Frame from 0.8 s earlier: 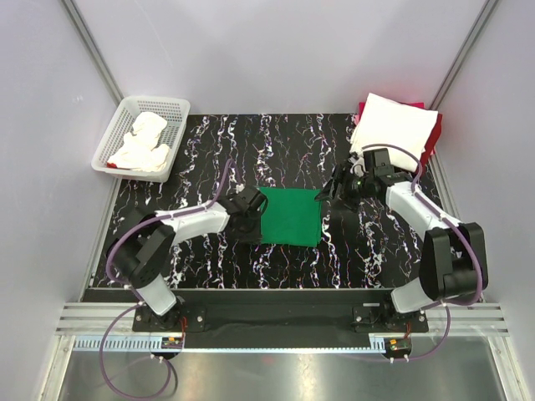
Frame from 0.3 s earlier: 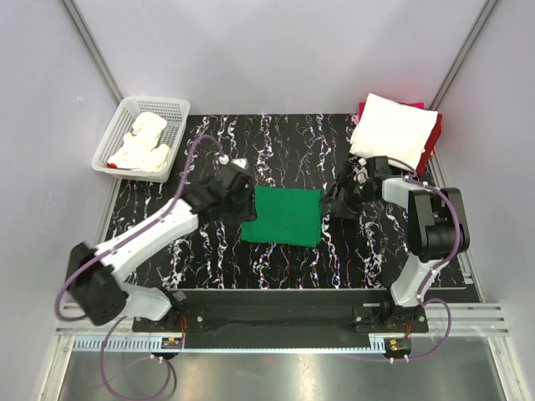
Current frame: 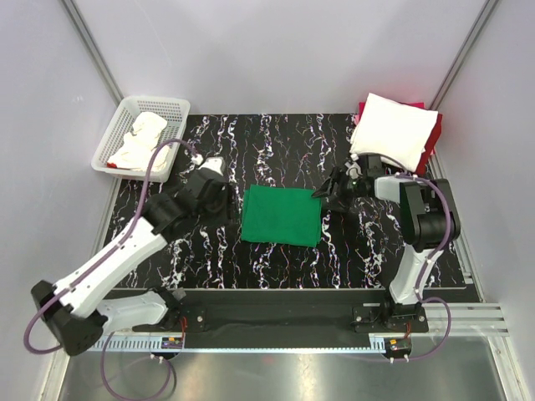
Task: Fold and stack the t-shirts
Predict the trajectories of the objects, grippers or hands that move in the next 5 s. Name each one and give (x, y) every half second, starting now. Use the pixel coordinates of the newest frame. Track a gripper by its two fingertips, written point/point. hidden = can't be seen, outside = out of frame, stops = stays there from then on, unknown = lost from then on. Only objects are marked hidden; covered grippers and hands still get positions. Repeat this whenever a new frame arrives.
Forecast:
green t-shirt: (282, 216) (273, 219) (297, 193) (333, 157) (354, 132) (375, 122) (387, 119) (392, 130) stops
robot's left gripper: (221, 215)/(238, 215) (193, 234)/(214, 233) (188, 229)/(210, 229) stops
robot's right gripper: (312, 197)/(323, 208) (296, 209)/(296, 209) (312, 180)/(312, 180) (346, 133)/(346, 133) (361, 113)/(361, 113) (393, 103)/(394, 103) (409, 101)/(409, 101) (426, 123)/(426, 123) (417, 127)/(423, 133) (426, 119)/(445, 137) (443, 95)/(465, 117)

